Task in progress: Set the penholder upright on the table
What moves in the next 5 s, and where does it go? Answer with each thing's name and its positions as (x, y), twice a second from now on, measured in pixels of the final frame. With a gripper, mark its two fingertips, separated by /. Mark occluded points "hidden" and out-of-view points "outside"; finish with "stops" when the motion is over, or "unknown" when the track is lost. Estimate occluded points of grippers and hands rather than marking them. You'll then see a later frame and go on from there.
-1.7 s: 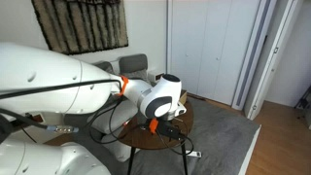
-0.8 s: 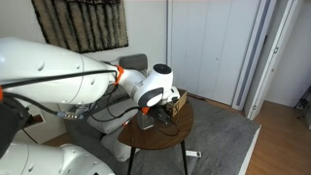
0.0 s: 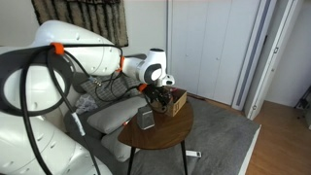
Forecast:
gripper: (163, 109)/(153, 103) (162, 110)/(151, 103) (159, 112)/(150, 105) (158, 113)/(148, 106) (156, 112)/(147, 104) (152, 110)/(144, 103) (151, 113)/(143, 106) (152, 115)/(145, 107) (153, 116)/(146, 109) (152, 116)/(147, 109) (154, 112)/(149, 105)

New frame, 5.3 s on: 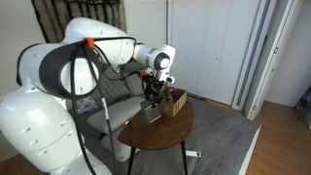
gray mesh penholder: (151, 111) (154, 112) (160, 116) (159, 120) (157, 122) (156, 123) (156, 124) (156, 124) (155, 124) (153, 123) (149, 120)
gripper: (154, 108)/(147, 102) (154, 108)/(148, 103) (159, 114)/(154, 108) (158, 116)/(154, 109) (158, 116)/(153, 108) (165, 116)/(161, 107) (168, 120)/(165, 110) (169, 124)/(167, 113) (165, 126)/(164, 117) (160, 123)/(159, 119) (158, 119)/(158, 118)

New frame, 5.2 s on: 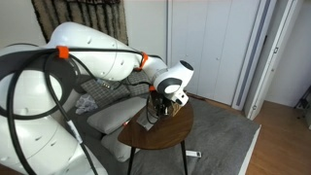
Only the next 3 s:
gripper: (158, 116)/(158, 115) (159, 111)/(159, 111) (158, 109)/(158, 108) (158, 111)/(158, 110) (161, 114)/(156, 109) (159, 107)/(148, 97) (150, 98)/(137, 90)

